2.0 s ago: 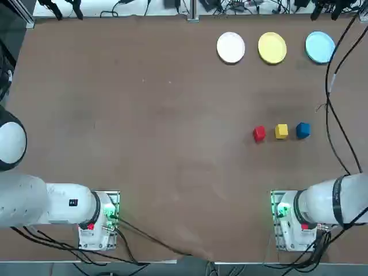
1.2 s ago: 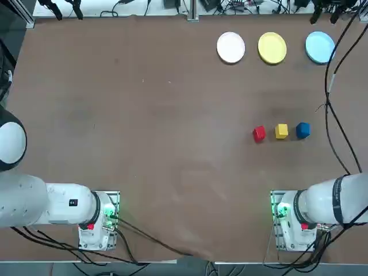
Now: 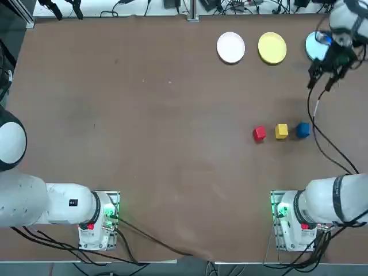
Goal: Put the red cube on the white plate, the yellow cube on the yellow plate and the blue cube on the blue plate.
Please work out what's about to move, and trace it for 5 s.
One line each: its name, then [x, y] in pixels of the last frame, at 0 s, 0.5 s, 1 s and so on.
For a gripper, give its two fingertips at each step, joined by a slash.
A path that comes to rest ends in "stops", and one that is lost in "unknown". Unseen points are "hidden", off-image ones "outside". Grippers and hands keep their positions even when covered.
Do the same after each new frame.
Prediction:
blue cube: [303, 130] [303, 130] [303, 130] [303, 130] [304, 131] [307, 125] [325, 70] [326, 45] [326, 39] [323, 41] [322, 45]
right gripper: [309, 88]/[327, 90] [306, 117]/[323, 121] [302, 120]/[318, 124] [299, 124]/[313, 128] [297, 129]/[310, 132] [301, 124]/[313, 126] [319, 68]/[332, 71] [321, 44]/[334, 45] [321, 39]/[333, 40] [318, 40]/[330, 42] [317, 43]/[330, 45]

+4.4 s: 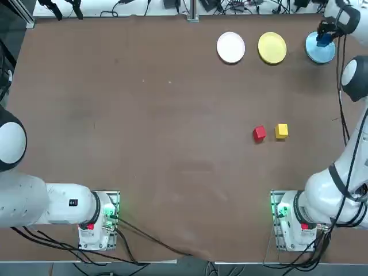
blue cube: [324, 40] [322, 44] [321, 48] [320, 50] [320, 50] [320, 50] [320, 50] hidden hidden [320, 50] [320, 50]
right gripper: [318, 39]/[330, 41] [317, 42]/[330, 44] [316, 45]/[330, 47] [320, 36]/[335, 38] [322, 24]/[339, 26] [321, 25]/[339, 26] [310, 55]/[328, 56] [296, 106]/[312, 105] [287, 121]/[301, 119] [280, 126]/[294, 125] [278, 129]/[292, 128]

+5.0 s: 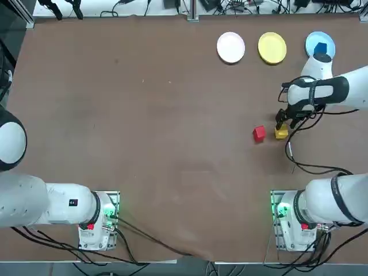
yellow cube: [281, 131] [282, 130] [282, 130] [287, 111] [292, 63] [285, 40] [276, 45] stops
right gripper: [278, 129]/[292, 128] [277, 130]/[291, 128] [277, 131]/[290, 128] [281, 113]/[294, 110] [286, 65]/[300, 64] [279, 42]/[292, 42] [270, 46]/[281, 47] [270, 47]/[282, 48] [273, 41]/[286, 41] [278, 30]/[293, 30] [286, 18]/[302, 17]

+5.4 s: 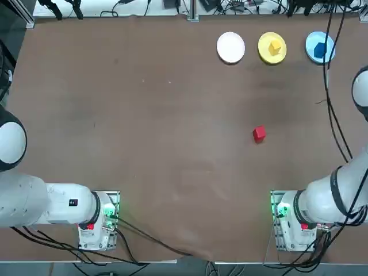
red cube: [259, 133] [259, 133] [259, 133] [259, 133] [259, 133] [259, 133] [259, 133] [260, 126] [260, 115] [260, 105] [261, 67]
right gripper: [289, 16]/[306, 15] [294, 32]/[312, 30] [283, 59]/[300, 57] [273, 92]/[289, 89] [264, 122]/[279, 119] [259, 133]/[273, 130] [255, 135]/[269, 131] [254, 128]/[267, 124] [255, 117]/[267, 114] [255, 107]/[267, 104] [256, 68]/[268, 66]

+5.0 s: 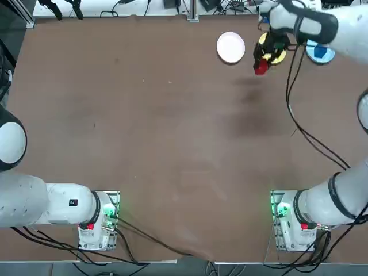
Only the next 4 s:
red cube: [261, 67] [251, 52] [239, 41] [237, 45] [235, 47] stops
right gripper: [256, 68]/[268, 66] [246, 53]/[257, 50] [234, 44]/[245, 41] [231, 47]/[242, 44] [229, 48]/[241, 45] [235, 39]/[248, 36] [241, 30]/[254, 27] outside [325, 12]/[346, 8]

